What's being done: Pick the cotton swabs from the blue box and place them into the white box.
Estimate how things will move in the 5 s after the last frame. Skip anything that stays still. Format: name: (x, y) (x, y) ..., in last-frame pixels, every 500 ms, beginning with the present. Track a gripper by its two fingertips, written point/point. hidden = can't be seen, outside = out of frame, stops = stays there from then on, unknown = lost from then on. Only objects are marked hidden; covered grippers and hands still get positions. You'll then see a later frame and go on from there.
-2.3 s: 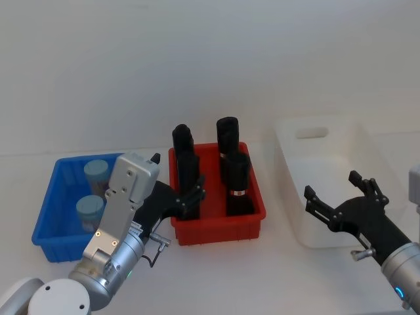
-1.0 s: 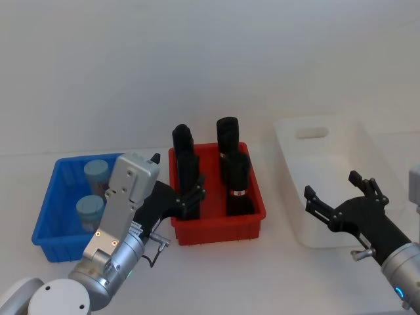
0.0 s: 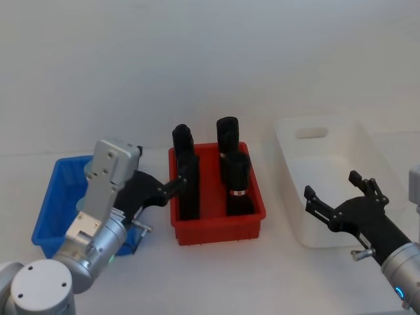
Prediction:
cotton swab jar with blue lid: (92, 213) hidden (92, 213) (92, 213) (92, 213) (92, 213) (92, 213) (93, 209) (106, 185) (123, 163) (156, 153)
robot's left gripper: (139, 152)/(181, 171) (108, 157)/(148, 170) (87, 168)/(126, 176) (70, 182)/(109, 187) (68, 192)/(105, 196) (71, 196)/(108, 201) (75, 200)/(105, 203) (78, 193)/(103, 196) (86, 164)/(111, 170) (109, 139)/(133, 150) (144, 126)/(165, 141)

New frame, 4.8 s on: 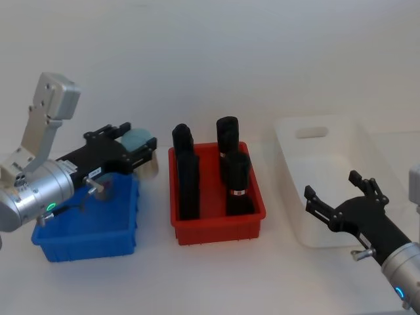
cotton swab jar with blue lid: (140, 155) (180, 150) (203, 150) (206, 150) (209, 150) (213, 150) (213, 150) (213, 150) (215, 149) (227, 145) (240, 141)
robot's left gripper: (128, 130)/(151, 143) (170, 122)/(189, 140) (196, 120)/(214, 139) (203, 119)/(221, 139) (205, 119)/(222, 139) (206, 119)/(223, 139) (206, 119)/(223, 139) (206, 119)/(223, 139) (206, 119)/(223, 138) (203, 116)/(226, 142) (201, 114)/(227, 144)
robot's right gripper: (307, 190)/(350, 175) (307, 190)/(350, 175) (304, 191)/(346, 175) (277, 196)/(316, 172) (247, 189)/(283, 158) (233, 181)/(267, 148) (215, 178)/(248, 144) (204, 174)/(235, 141) (199, 169)/(218, 148) (193, 170)/(213, 148) (212, 162)/(234, 142)

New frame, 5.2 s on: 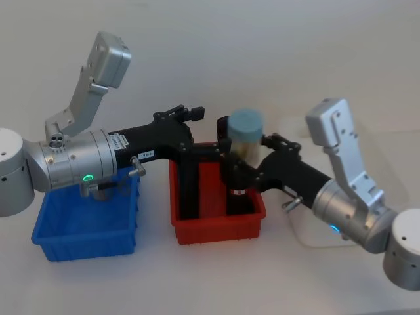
cotton swab jar with blue lid: (245, 139) (282, 140) (319, 141) (333, 160) (332, 192) (331, 217) stops
robot's left gripper: (201, 114)/(227, 144) (201, 114)/(227, 144) (201, 114)/(227, 144) (201, 114)/(227, 144) (201, 114)/(227, 144) (201, 114)/(227, 144) (201, 114)/(227, 144) (201, 115)/(227, 145) (195, 125)/(225, 154) (187, 135)/(220, 162) (177, 144)/(214, 169)
robot's right gripper: (230, 155)/(252, 137) (281, 140)/(306, 127) (314, 147)/(339, 139) (315, 161)/(339, 154) (308, 168)/(341, 158) (308, 161)/(345, 150) (318, 140)/(358, 129) (322, 136)/(363, 125) (319, 154)/(360, 141) (312, 176)/(354, 162) (307, 190)/(350, 175)

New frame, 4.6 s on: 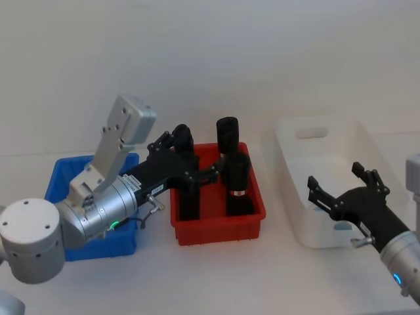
black roll with red label: (238, 184) (238, 184) (238, 184) (238, 184) (238, 184) (238, 184) (238, 184) (238, 184) (238, 183) (239, 176) (261, 151)
robot's left gripper: (185, 136)/(219, 163) (175, 146)/(212, 170) (163, 155)/(204, 177) (157, 159)/(200, 179) stops
robot's right gripper: (311, 180)/(353, 166) (307, 190)/(350, 175) (307, 190)/(350, 175) (306, 191)/(348, 176) (297, 193)/(337, 176) (276, 186)/(312, 169) (249, 181)/(281, 161) (229, 178)/(259, 157) (220, 176)/(241, 160) (225, 162)/(237, 153) (249, 132)/(261, 125)

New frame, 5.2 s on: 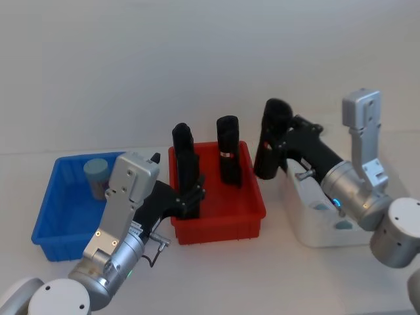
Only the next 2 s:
black roll with red label: (272, 138) (314, 131) (332, 153) (330, 192) (331, 194)
robot's right gripper: (265, 120)/(277, 115) (311, 107)/(326, 102) (340, 111)/(359, 107) (337, 115)/(377, 107) (338, 116)/(381, 107)

